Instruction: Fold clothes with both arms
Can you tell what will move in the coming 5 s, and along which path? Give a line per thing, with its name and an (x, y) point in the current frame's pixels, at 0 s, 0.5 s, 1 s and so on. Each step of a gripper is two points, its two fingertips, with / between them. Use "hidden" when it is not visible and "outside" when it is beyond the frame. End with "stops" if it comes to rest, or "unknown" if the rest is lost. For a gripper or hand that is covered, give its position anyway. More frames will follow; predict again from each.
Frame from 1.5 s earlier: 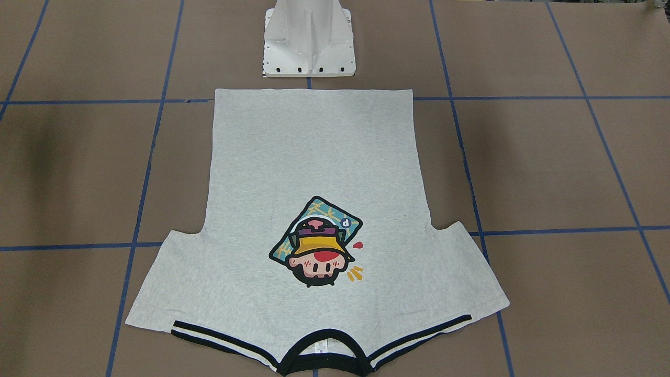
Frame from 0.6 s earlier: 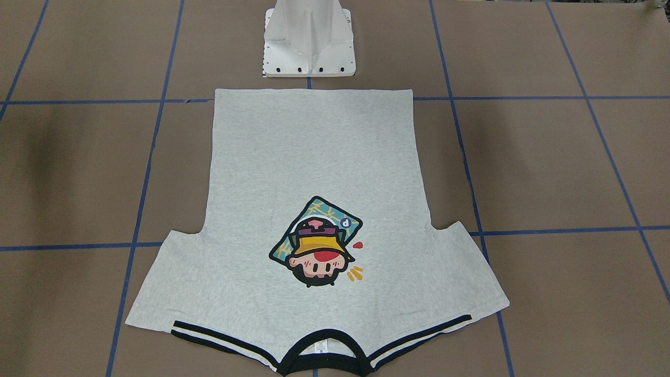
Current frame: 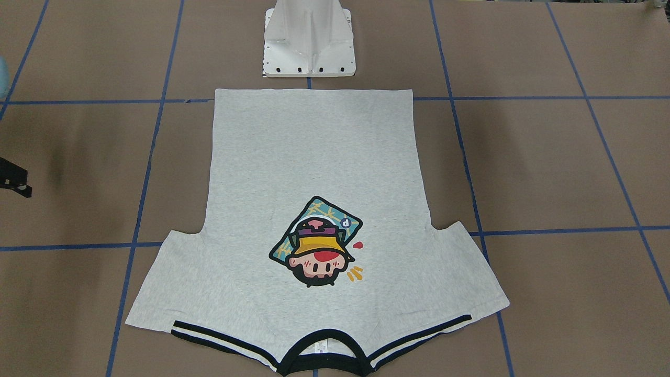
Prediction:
grey cartoon-print T-shirt: (317, 237) (317, 237) (317, 237) (317, 237) (317, 237) (317, 237) (318, 236) (320, 236) (323, 234) (327, 233) (331, 231)
robot's right gripper: (30, 194)/outside (116, 223)/(73, 226) (139, 293)/(103, 285) (136, 325)/(103, 314) (148, 327)/(115, 317) (143, 327)/(123, 321) (136, 326)/(136, 326) (149, 321)/(149, 321) (207, 289)/(207, 289) (256, 292)/(256, 292) (272, 306)/(272, 306)

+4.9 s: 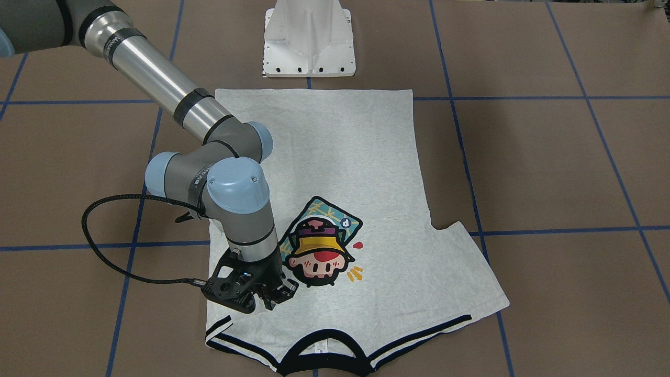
robot's left gripper: outside outside (666, 197)/(623, 189) (570, 245)/(535, 245) (530, 277)/(501, 284) (520, 290)/(494, 299) (513, 298)/(493, 305) (506, 300)/(492, 305) (503, 307)/(503, 307) (456, 299)/(455, 299) (400, 295)/(399, 295)
robot's right gripper: (272, 305)/(272, 305) (284, 306)/(276, 303) (299, 269)/(267, 262) (239, 200)/(202, 194) (197, 187)/(162, 180) (185, 186)/(150, 179) stops

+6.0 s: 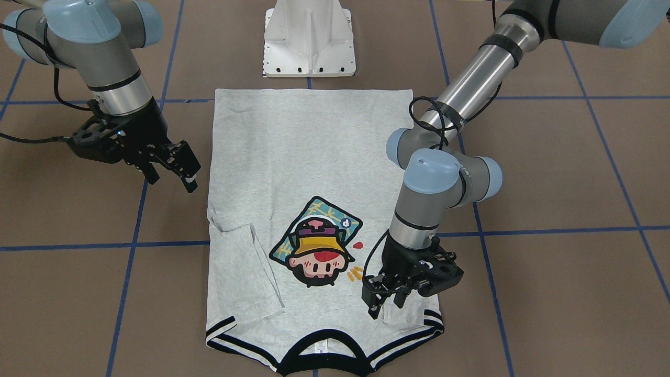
robot's left gripper: (395, 307)/(375, 315) (406, 253)/(374, 258) (426, 195)/(397, 192) (435, 176)/(408, 172) (433, 176)/(406, 170) (432, 176)/(405, 171) (431, 177)/(404, 172) (431, 178)/(403, 173) (432, 179)/(405, 174) (435, 178)/(407, 172) (429, 138)/(403, 134)
robot's right gripper: (193, 190)/(158, 182) (223, 166)/(191, 158) (252, 118)/(225, 106) (250, 104)/(228, 89) (244, 97)/(226, 81) (236, 102)/(219, 86) (225, 105)/(211, 88) (227, 100)/(213, 84) (223, 96)/(218, 89) (225, 88)/(225, 88) (227, 85)/(227, 85)

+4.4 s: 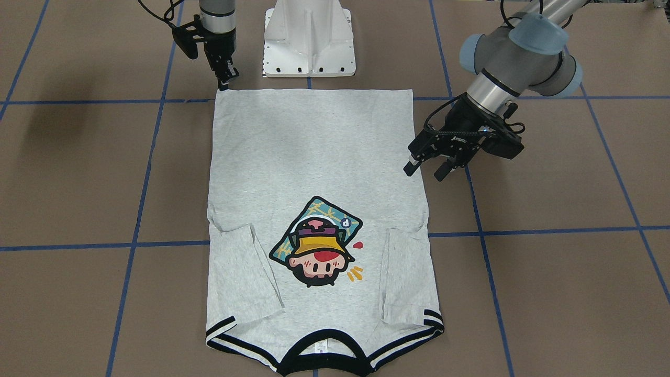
grey cartoon-print T-shirt: (319, 228) (319, 228) (319, 228) (319, 228) (319, 228) (319, 228) (319, 228) (319, 228) (320, 225) (321, 221) (321, 214)
robot's left gripper: (435, 180)/(407, 174) (430, 154)/(404, 148) (435, 110)/(411, 110) (423, 100)/(401, 105) (417, 95)/(397, 101) (415, 92)/(397, 98) (413, 93)/(399, 97) (410, 94)/(401, 97) (404, 93)/(403, 93) (397, 79)/(396, 79) (390, 57)/(389, 58)
robot's right gripper: (223, 90)/(223, 90) (227, 86)/(227, 86) (228, 84)/(228, 84) (232, 84)/(232, 84) (233, 85)/(232, 85) (233, 86)/(233, 85) (233, 86)/(233, 86) (233, 87)/(233, 87) (233, 88)/(233, 88) (236, 79)/(236, 79) (236, 58)/(236, 57)

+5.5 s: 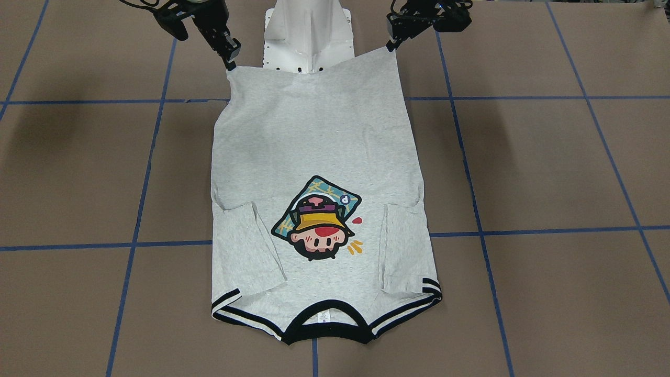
grey cartoon-print T-shirt: (320, 205) (322, 226) (324, 243) (326, 250) (328, 255) (330, 259) (332, 262) (335, 264) (338, 267) stops
robot's left gripper: (389, 52)/(388, 52) (398, 135)/(397, 135) (431, 204)/(430, 204) (452, 243)/(451, 243) (448, 267)/(447, 267) (453, 276)/(452, 276) (461, 281)/(460, 282) (485, 290)/(480, 292) (495, 290)/(474, 297) (487, 283)/(466, 286) (494, 267)/(462, 267)
robot's right gripper: (232, 70)/(232, 70) (230, 124)/(230, 124) (215, 192)/(215, 192) (204, 248)/(203, 248) (198, 270)/(198, 270) (203, 283)/(203, 282) (208, 291)/(208, 291) (211, 298)/(205, 291) (221, 290)/(208, 278) (237, 230)/(221, 219) (244, 200)/(230, 189)

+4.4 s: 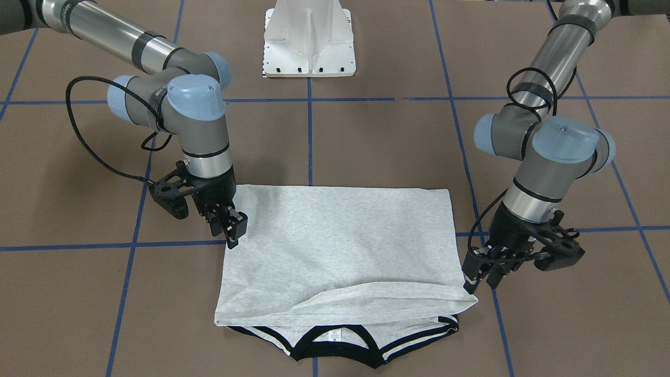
robot's left gripper: (490, 287)/(469, 291) (490, 273)/(462, 274) (496, 262)/(464, 261) (497, 262)/(465, 262) (501, 264)/(469, 264) stops
robot's right gripper: (233, 247)/(218, 236) (243, 204)/(228, 193) (249, 193)/(231, 178) (248, 187)/(226, 169) (241, 190)/(226, 177) (237, 195)/(226, 185) (239, 198)/(228, 188) (241, 197)/(230, 187) (241, 195)/(231, 185) (237, 192)/(235, 189) (236, 177)/(235, 176)

